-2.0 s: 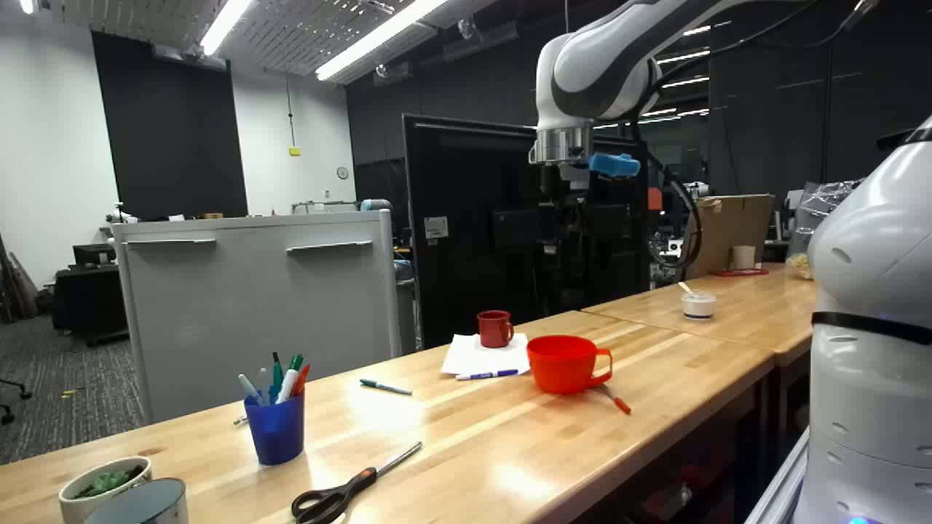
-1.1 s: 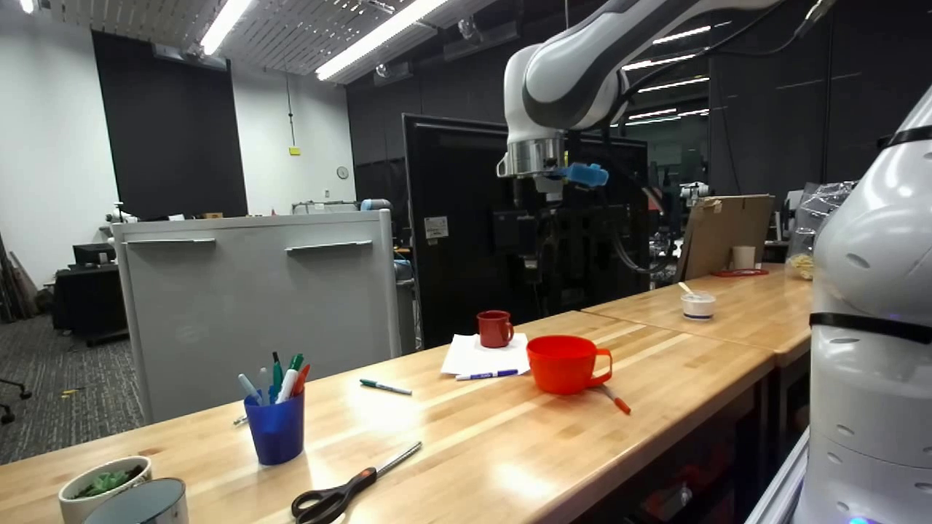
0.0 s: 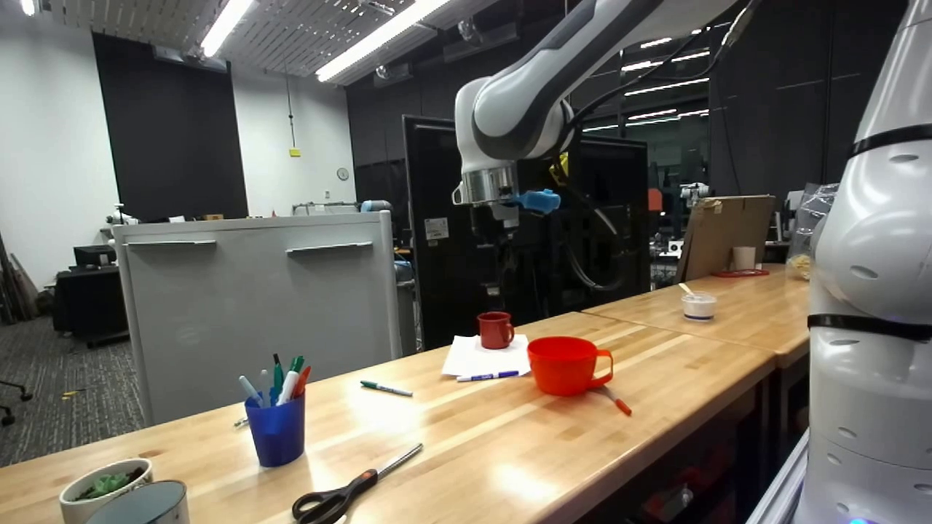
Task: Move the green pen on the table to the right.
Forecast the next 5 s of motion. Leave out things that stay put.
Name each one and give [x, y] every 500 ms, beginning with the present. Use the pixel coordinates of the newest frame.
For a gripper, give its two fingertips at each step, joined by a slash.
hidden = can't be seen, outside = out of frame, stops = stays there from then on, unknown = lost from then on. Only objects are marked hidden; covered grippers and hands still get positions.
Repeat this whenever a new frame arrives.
green pen: [386, 387] [386, 387] [386, 387] [386, 387] [386, 387] [386, 387] [386, 387] [387, 387] [384, 356] [385, 334] [386, 330]
gripper: [509, 296]/[497, 310] [478, 308]/[469, 324] [436, 328]/[428, 345] [409, 341]/[398, 358] [401, 359]/[386, 376] [402, 375]/[384, 393] [400, 383]/[388, 395] [393, 389]/[391, 391] [390, 364]/[387, 366] [393, 324]/[390, 326] [393, 332]/[390, 334]

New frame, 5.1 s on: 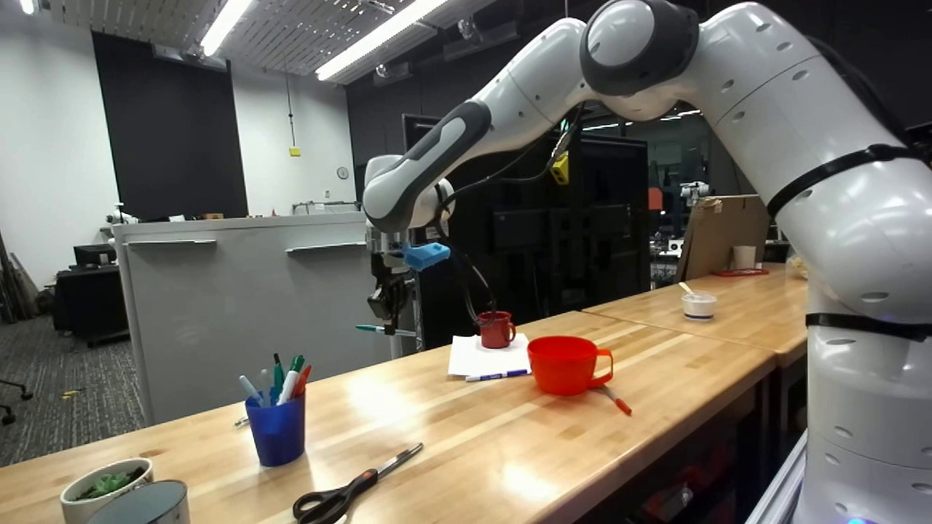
green pen: [386, 330] [387, 305] [424, 254] [472, 233] [499, 237] [519, 246] [533, 247] [546, 238] [574, 241] [589, 263] [598, 281]
gripper: [393, 332]/[390, 334] [393, 310]/[390, 311] [426, 259]/[423, 260] [477, 234]/[473, 235] [521, 246]/[518, 246] [535, 257]/[531, 257] [534, 257]/[530, 257] [548, 236]/[544, 236] [573, 247]/[570, 246] [585, 268]/[582, 267] [602, 287]/[598, 286]

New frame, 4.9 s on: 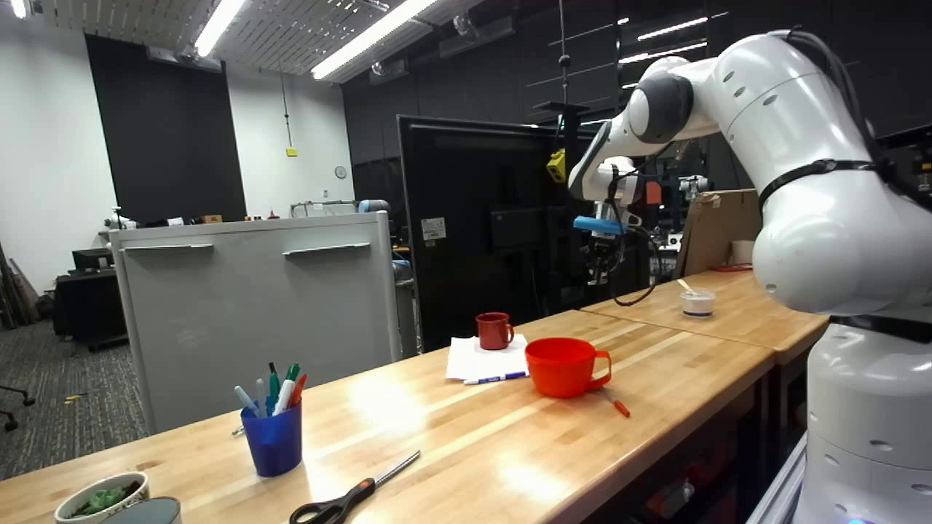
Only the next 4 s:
green pen: [597, 279] [600, 285] [600, 285] [595, 300] [593, 327] stops
gripper: [598, 283]/[594, 282] [602, 286]/[599, 286] [601, 286]/[598, 286] [597, 305]/[593, 304] [596, 329]/[592, 328] [597, 331]/[583, 330] [594, 312]/[565, 311] [589, 292]/[558, 295] [575, 280]/[546, 286]

